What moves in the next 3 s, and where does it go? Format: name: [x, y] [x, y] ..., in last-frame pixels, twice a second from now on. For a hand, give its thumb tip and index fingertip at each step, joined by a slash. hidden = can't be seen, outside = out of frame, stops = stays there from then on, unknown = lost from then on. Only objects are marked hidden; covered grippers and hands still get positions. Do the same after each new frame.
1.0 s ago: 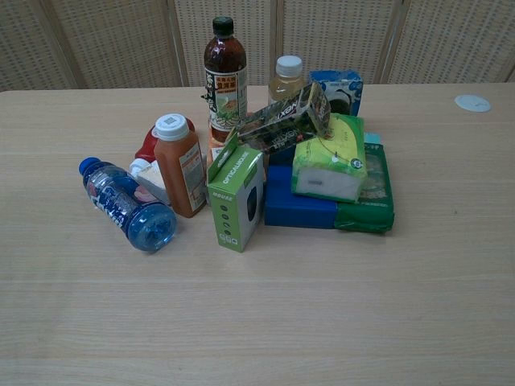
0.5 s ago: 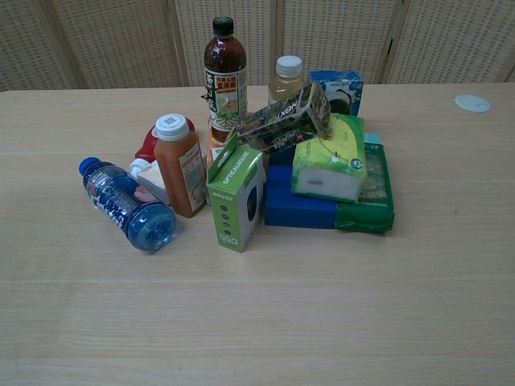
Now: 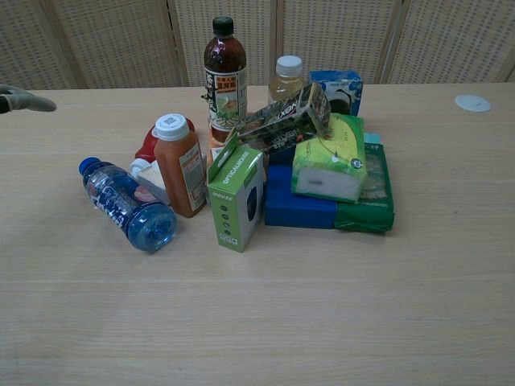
blue plastic water bottle: [128, 205] [128, 205] [128, 205] [128, 205] [127, 205] [119, 187] [105, 130]
white carton: [167, 179] [167, 179] [168, 178] [171, 176] [176, 172] stops
robot hand: [0, 177]/[56, 107] [53, 221]/[118, 151] [81, 243]/[149, 175] [97, 240]/[157, 178] [112, 227]/[158, 176] [106, 210]/[141, 170] [97, 157]/[130, 113]

